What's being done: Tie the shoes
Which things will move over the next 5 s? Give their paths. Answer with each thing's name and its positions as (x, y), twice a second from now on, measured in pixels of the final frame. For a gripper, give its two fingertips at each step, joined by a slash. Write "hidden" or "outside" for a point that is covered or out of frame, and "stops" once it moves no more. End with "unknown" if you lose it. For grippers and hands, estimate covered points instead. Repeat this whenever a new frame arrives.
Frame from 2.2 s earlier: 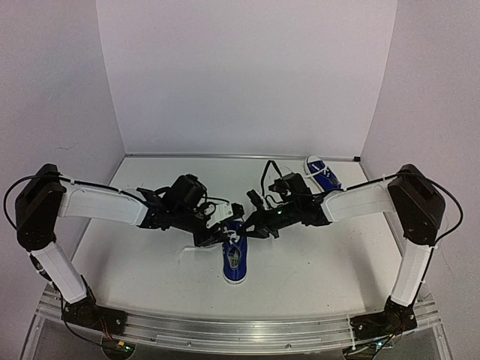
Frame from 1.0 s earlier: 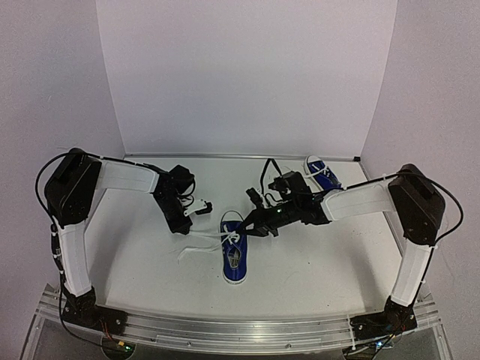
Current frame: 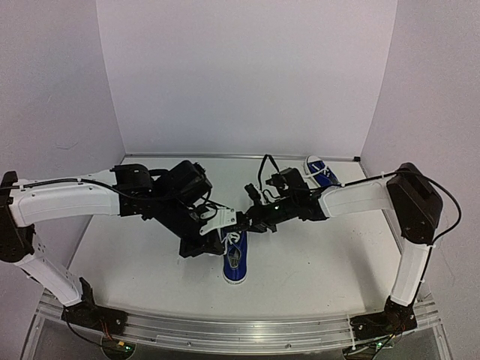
left gripper: (221, 254)/(223, 253) (266, 263)/(268, 260) (267, 274)/(270, 272) (246, 249)/(251, 245) (229, 230)/(234, 224) (231, 237)/(233, 233) (230, 239)/(231, 237) (229, 239)/(230, 237) (223, 248)/(224, 244) (222, 244)/(224, 239) (231, 230)/(233, 225)

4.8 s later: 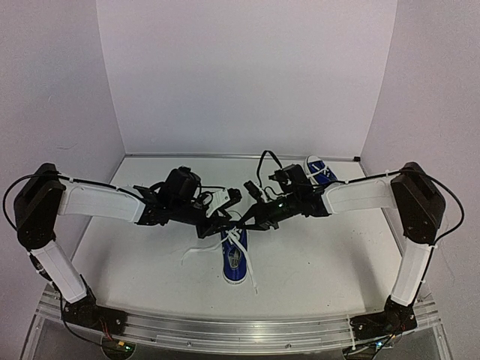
left gripper: (229, 229)/(232, 223) (233, 232)/(235, 227) (234, 225)/(235, 223) (233, 225)/(233, 224) (229, 227)/(230, 225) (218, 235)/(219, 233) (215, 240)/(216, 238) (210, 238)/(211, 237) stops
right gripper: (235, 226)/(236, 228) (235, 226)/(236, 228) (239, 233)/(242, 238) (240, 244)/(243, 249) (246, 254)/(247, 256) (259, 263)/(261, 266) (256, 258)/(257, 261) (240, 223)/(241, 227) (234, 228)/(236, 232) (230, 231)/(235, 235) (234, 233)/(236, 235)

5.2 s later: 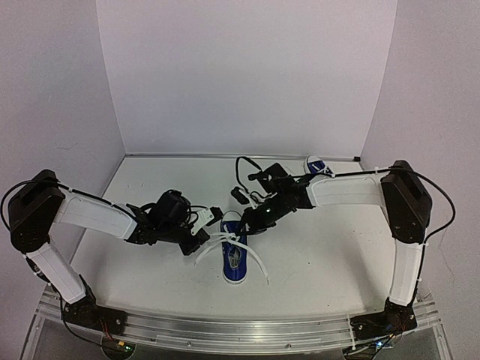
left gripper: (209, 238)/(210, 237) (209, 237)/(210, 236) (211, 235)/(212, 233) (215, 232)/(214, 229) (215, 228)/(213, 226) (219, 231)/(217, 228) (230, 243)/(228, 239) (233, 239)/(231, 236) (234, 239)/(233, 237) (235, 239)/(235, 238) (237, 238)/(237, 237)

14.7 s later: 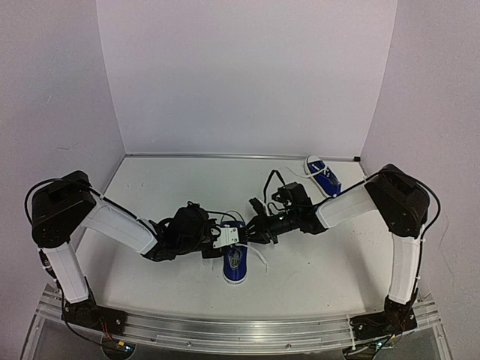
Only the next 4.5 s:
left gripper: (239, 241)/(239, 240) (239, 241)/(239, 240) (239, 241)/(239, 239) (231, 237)/(230, 233) (223, 232)/(221, 226) (227, 234)/(225, 229) (224, 236)/(222, 233) (219, 234)/(219, 232) (214, 234)/(214, 232) (214, 235)/(213, 232)
right gripper: (239, 234)/(242, 240) (238, 236)/(240, 240) (238, 237)/(239, 239) (238, 235)/(239, 237) (238, 233)/(239, 235) (239, 231)/(239, 234) (242, 234)/(243, 236) (249, 237)/(250, 240) (255, 240)/(256, 242) (255, 241)/(256, 244)

